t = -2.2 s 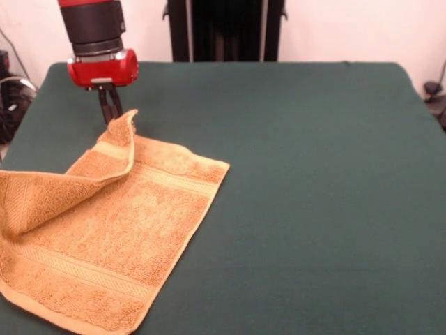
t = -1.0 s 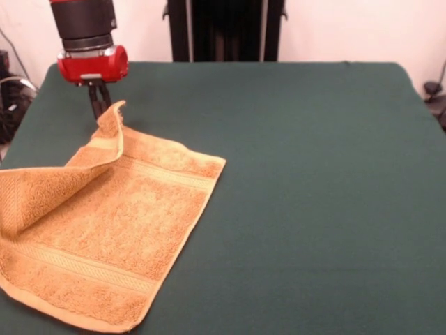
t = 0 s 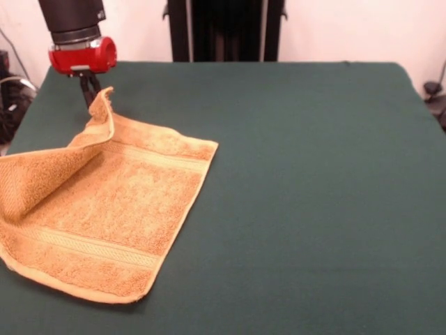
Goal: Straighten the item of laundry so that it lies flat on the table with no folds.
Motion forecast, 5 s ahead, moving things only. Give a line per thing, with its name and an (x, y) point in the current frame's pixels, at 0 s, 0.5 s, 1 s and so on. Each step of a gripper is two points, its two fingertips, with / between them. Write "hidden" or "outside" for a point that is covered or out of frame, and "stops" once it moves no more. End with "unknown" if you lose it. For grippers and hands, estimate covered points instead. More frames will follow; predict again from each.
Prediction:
gripper: (103, 108)/(103, 108) (107, 106)/(107, 106) (110, 105)/(110, 105) (106, 104)/(106, 104) (110, 107)/(110, 107) (116, 110)/(116, 110) (118, 111)/(118, 111) (117, 110)/(117, 110) (120, 111)/(118, 111) (136, 106)/(119, 110) (139, 106)/(122, 110)

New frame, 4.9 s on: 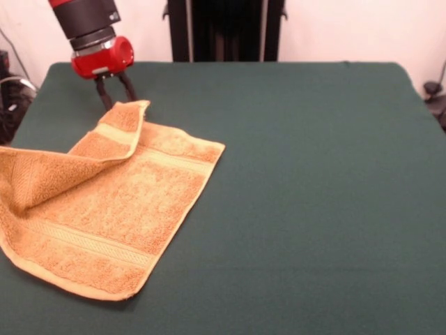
gripper: (137, 106)/(120, 110) (141, 106)/(123, 110) (149, 93)/(128, 97) (143, 78)/(122, 81) (131, 73)/(108, 74) (123, 84)/(99, 83) (108, 92)/(81, 90) (85, 96)/(57, 92) (85, 104)/(57, 99) (88, 109)/(60, 102) (91, 111)/(64, 104)

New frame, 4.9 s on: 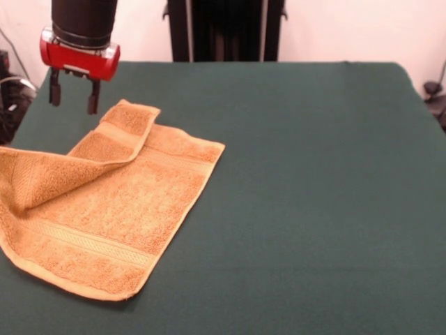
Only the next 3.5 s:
gripper: (92, 112)/(65, 105) (93, 114)/(67, 107) (92, 115)/(66, 107) (86, 113)/(60, 105) (84, 112)/(57, 104) (91, 116)/(64, 107) (94, 118)/(67, 109) (103, 122)/(76, 113)

